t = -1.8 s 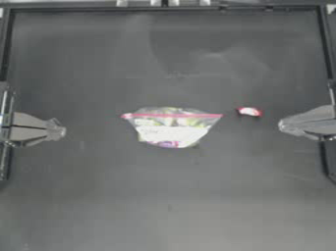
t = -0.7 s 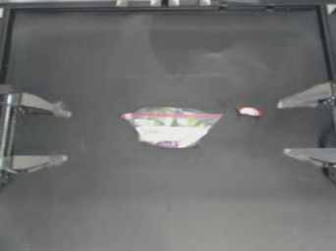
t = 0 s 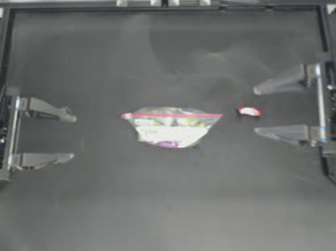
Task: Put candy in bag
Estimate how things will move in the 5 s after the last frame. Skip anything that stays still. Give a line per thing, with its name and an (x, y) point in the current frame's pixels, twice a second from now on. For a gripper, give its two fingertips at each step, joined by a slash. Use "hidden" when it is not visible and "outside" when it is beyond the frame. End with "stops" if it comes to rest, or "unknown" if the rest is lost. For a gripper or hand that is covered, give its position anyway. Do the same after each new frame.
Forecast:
right gripper: (254, 91)/(255, 130) (220, 85)/(219, 124) (185, 83)/(184, 121) (153, 85)/(154, 122) (131, 92)/(135, 129) (121, 100)/(126, 134) (121, 105)/(125, 131) (123, 110)/(125, 123) (124, 114)/(125, 118) stops

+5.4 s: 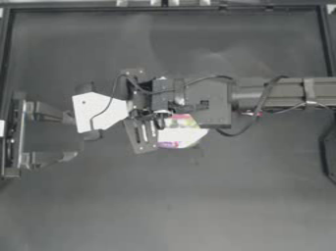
left gripper: (79, 123)/(78, 154) (78, 120)/(77, 152) (86, 115)/(88, 146) (102, 106)/(106, 136) (119, 103)/(124, 131) (127, 104)/(132, 130) (130, 105)/(133, 127) (131, 110)/(133, 122) (132, 114)/(133, 119) stops
right gripper: (124, 114)/(125, 118) (126, 112)/(127, 115) (128, 111)/(129, 114) (130, 111)/(130, 115) (131, 111)/(131, 115) (131, 112)/(132, 115) (131, 112)/(132, 115) (132, 111)/(132, 115) (132, 110)/(133, 114) (134, 111)/(134, 115) (137, 113)/(138, 117)

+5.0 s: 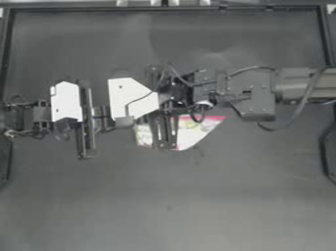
clear zip bag with pink seal: (173, 129) (174, 130) (174, 131) (174, 131) (174, 131) (174, 131) (175, 131) (176, 131) (177, 132) (174, 134) (173, 138)
left gripper: (132, 116)/(133, 119) (132, 119)/(132, 123) (132, 121)/(132, 125) (132, 121)/(132, 125) (131, 121)/(131, 125) (131, 121)/(131, 125) (131, 121)/(131, 125) (131, 121)/(131, 125) (132, 121)/(132, 125) (129, 122)/(129, 126) (129, 125)/(129, 130)
right gripper: (136, 113)/(137, 116) (148, 117)/(148, 121) (160, 119)/(160, 123) (176, 118)/(176, 122) (193, 117)/(193, 121) (207, 117)/(207, 121) (219, 117)/(219, 121) (225, 117)/(225, 121) (226, 116)/(226, 119) (223, 118)/(222, 122) (218, 123)/(218, 127)

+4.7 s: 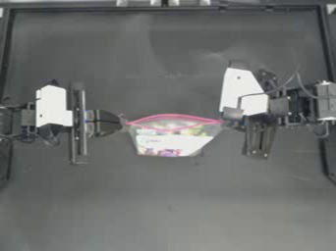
clear zip bag with pink seal: (173, 135) (172, 139) (172, 143) (171, 146) (172, 146) (172, 147) stops
left gripper: (128, 122)/(128, 126) (129, 127)/(129, 132) (131, 133)/(131, 137) (134, 136)/(134, 141) (138, 138)/(138, 142) (141, 140)/(141, 144) (143, 142)/(143, 146) stops
right gripper: (222, 120)/(221, 124) (216, 125)/(216, 129) (211, 131)/(211, 134) (207, 134)/(207, 138) (205, 139)/(205, 143) (203, 141)/(203, 145) (203, 142)/(203, 145) (203, 138)/(202, 151) (203, 131)/(201, 158) (215, 122)/(213, 153) (228, 112)/(226, 146)

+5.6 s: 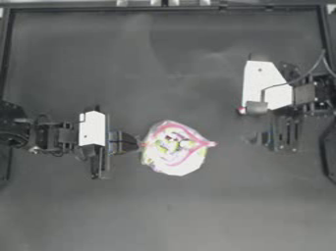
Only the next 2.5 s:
right gripper: (243, 101)/(241, 139) (249, 85)/(247, 121) (248, 80)/(246, 113) (246, 81)/(243, 113) (243, 84)/(239, 114) (240, 87)/(236, 116)

